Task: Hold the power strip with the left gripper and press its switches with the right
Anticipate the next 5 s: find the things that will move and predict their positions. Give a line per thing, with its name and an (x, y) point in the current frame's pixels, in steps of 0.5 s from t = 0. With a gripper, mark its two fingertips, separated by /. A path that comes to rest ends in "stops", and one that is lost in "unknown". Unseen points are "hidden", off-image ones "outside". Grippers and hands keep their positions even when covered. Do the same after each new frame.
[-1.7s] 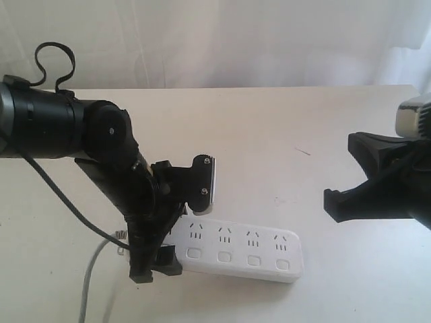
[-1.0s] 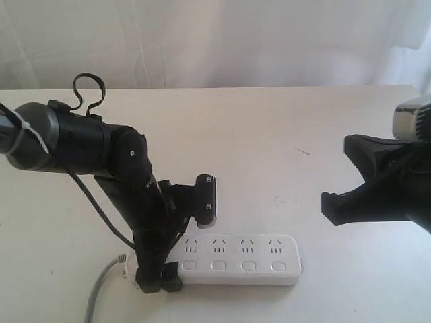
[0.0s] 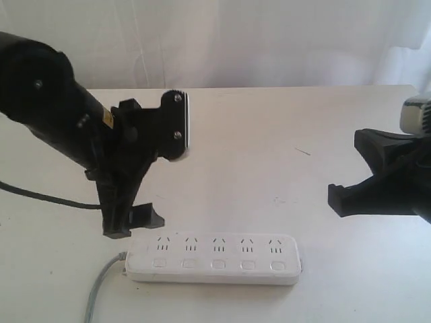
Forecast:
robot's left gripper: (173, 100)/(187, 171) (155, 58)/(183, 140) (154, 81)/(163, 106) (146, 53)/(148, 57) (41, 85)/(44, 90) (1, 140)/(3, 145) (0, 137)/(2, 142) (2, 141)/(3, 146) outside outside outside
robot's right gripper: (356, 137)/(356, 137) (360, 135)/(360, 135) outside outside outside outside outside outside outside outside outside

